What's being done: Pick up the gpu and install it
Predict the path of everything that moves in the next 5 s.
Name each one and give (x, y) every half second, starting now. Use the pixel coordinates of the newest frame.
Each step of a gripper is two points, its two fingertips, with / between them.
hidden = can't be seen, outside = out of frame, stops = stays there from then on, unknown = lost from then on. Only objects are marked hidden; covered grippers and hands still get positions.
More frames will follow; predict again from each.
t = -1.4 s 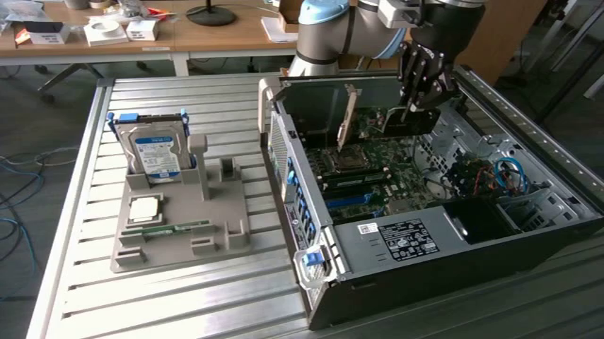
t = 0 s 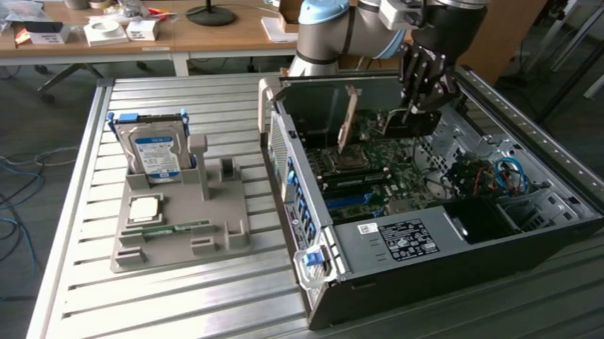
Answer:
graphics card with metal bracket: (391, 124) (392, 127) (394, 130) (394, 132) (394, 133) (392, 134) (391, 137) (389, 139) stops
gripper: (404, 113)/(408, 120) (405, 115)/(410, 122) (408, 118)/(412, 125) (410, 121)/(415, 128) (410, 122)/(414, 129) (407, 122)/(411, 129) (406, 125)/(410, 132) (404, 129)/(409, 136) stops

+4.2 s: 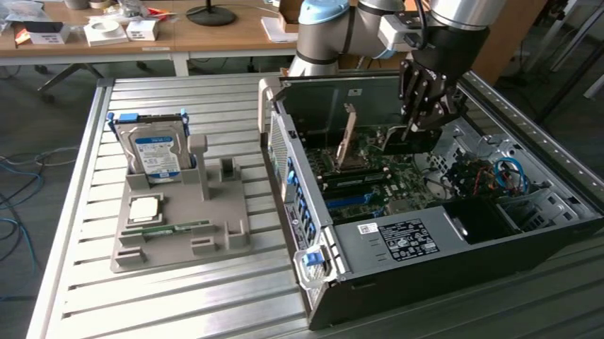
graphics card with metal bracket: (388, 140) (386, 141) (385, 141) (384, 142) (384, 143) (384, 143) (383, 145) (383, 147) stops
gripper: (404, 130)/(408, 137) (401, 131)/(405, 138) (401, 131)/(405, 138) (400, 133)/(404, 140) (400, 133)/(404, 140) (400, 133)/(404, 141) (399, 135)/(403, 143) (398, 137)/(402, 144) stops

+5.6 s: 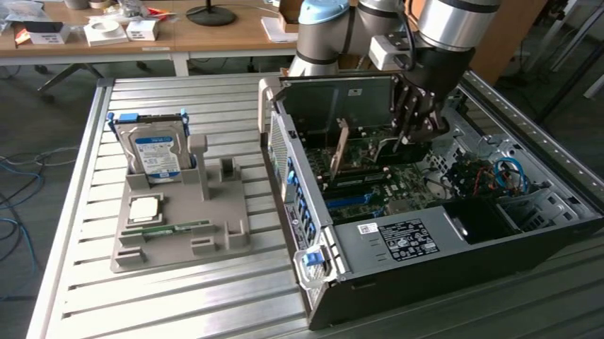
graphics card with metal bracket: (380, 153) (380, 155) (379, 157) (377, 159) (375, 161) (374, 163) (373, 164) stops
gripper: (395, 142)/(399, 149) (394, 143)/(399, 151) (393, 145)/(398, 152) (392, 148)/(396, 155) (390, 150)/(394, 157) (388, 153)/(392, 160) (386, 155)/(390, 162) (386, 155)/(390, 163) stops

